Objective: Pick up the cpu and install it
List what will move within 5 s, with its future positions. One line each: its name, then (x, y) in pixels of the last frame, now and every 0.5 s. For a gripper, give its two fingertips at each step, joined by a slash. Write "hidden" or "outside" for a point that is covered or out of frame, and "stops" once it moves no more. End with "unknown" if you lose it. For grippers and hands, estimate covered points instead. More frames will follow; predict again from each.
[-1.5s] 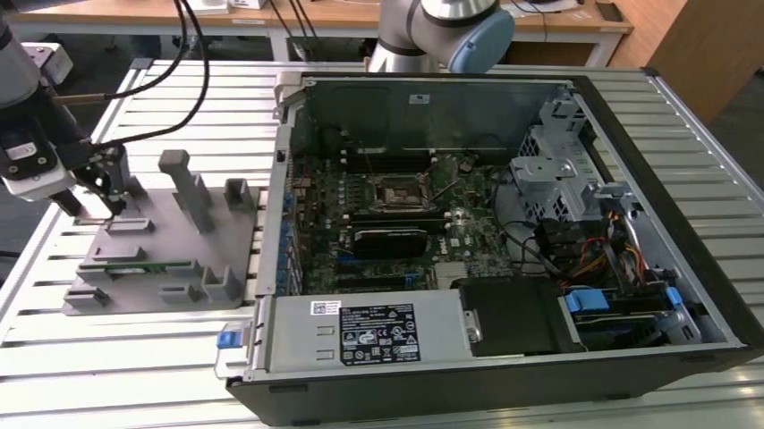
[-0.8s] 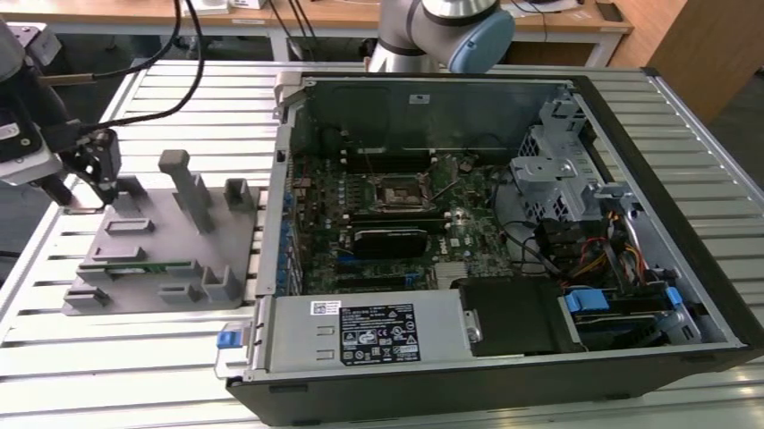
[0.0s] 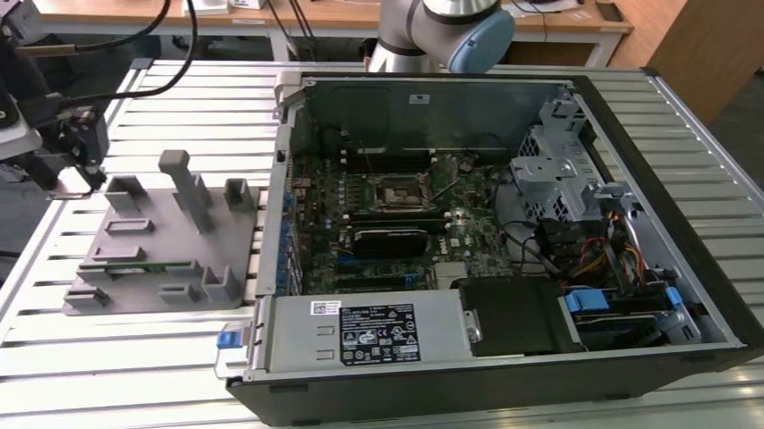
square silver CPU: (70, 182) (61, 172) (53, 162) (43, 151) (34, 139) (25, 128) (24, 125) (45, 125) (71, 126) (97, 126) (121, 125)
gripper: (100, 188)/(60, 189) (93, 178)/(51, 179) (85, 168)/(42, 168) (76, 157)/(32, 157) (67, 145)/(21, 145) (58, 133)/(10, 133) (60, 133)/(12, 133) (83, 133)/(36, 133) (107, 133)/(61, 134) (130, 134)/(84, 134) (154, 134)/(108, 134)

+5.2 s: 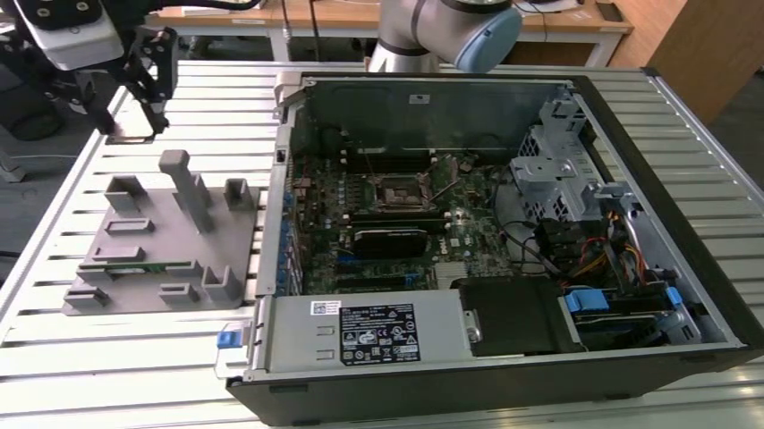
square silver CPU: (131, 125) (141, 124) (154, 124) (171, 123) (191, 122) (212, 122) (234, 122) (257, 122) (280, 122) (294, 122) (306, 122)
gripper: (163, 134)/(118, 134) (178, 133)/(133, 134) (180, 130)/(136, 130) (200, 128)/(156, 129) (220, 128)/(177, 129) (240, 129)/(197, 129) (262, 129)/(220, 129) (283, 129)/(242, 129) (305, 130)/(264, 130) (325, 131)/(285, 131) (337, 131)/(297, 131)

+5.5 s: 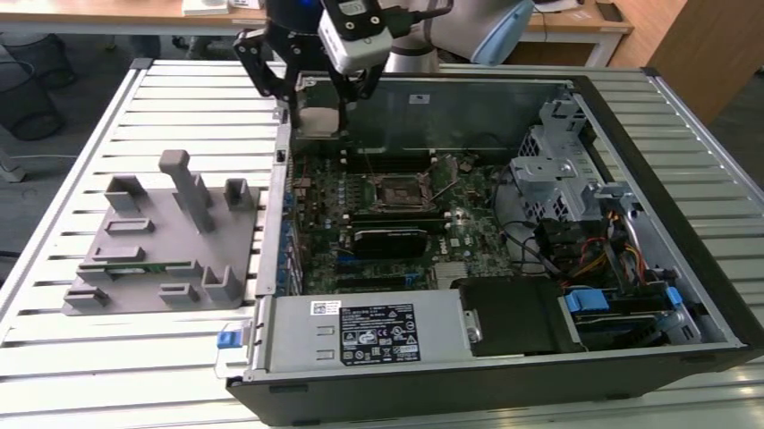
square silver CPU: (319, 122) (332, 120) (344, 119) (357, 118) (370, 117) (386, 115) (399, 115) stops
gripper: (341, 131)/(301, 130) (350, 128)/(312, 127) (363, 126)/(325, 125) (376, 125)/(339, 124) (390, 124)/(353, 123) (404, 123)/(367, 122) (417, 123)/(381, 121) (421, 123)/(385, 122) stops

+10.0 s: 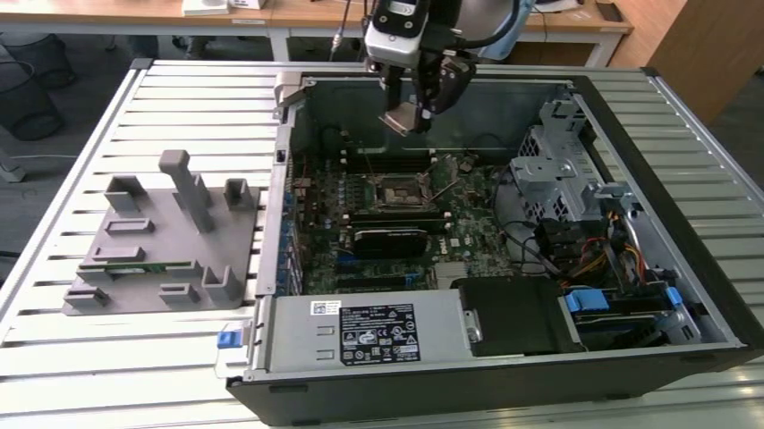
gripper: (419, 135)/(394, 116) (418, 136)/(395, 116) (417, 137)/(396, 116) (416, 137)/(398, 116) (415, 138)/(399, 116) (413, 138)/(400, 116) (412, 139)/(402, 116) (410, 142)/(403, 118) (409, 144)/(402, 121) (407, 146)/(401, 123) (407, 150)/(401, 128)

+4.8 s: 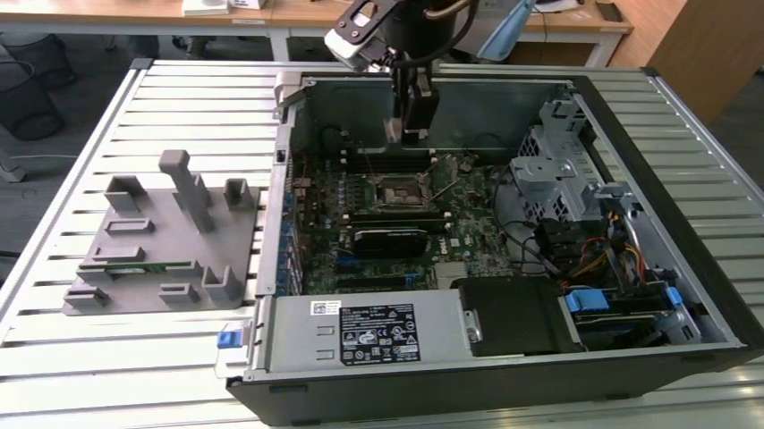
square silver CPU: (405, 129) (404, 133) (403, 138) (403, 143) (402, 146) (402, 149) (402, 151) (402, 154) (402, 156) stops
gripper: (408, 148)/(402, 126) (407, 153)/(401, 131) (406, 158)/(400, 135) (405, 163)/(400, 140) (405, 167)/(399, 145) (405, 169)/(399, 146) (404, 171)/(399, 148) (404, 172)/(399, 150) (404, 175)/(398, 152) stops

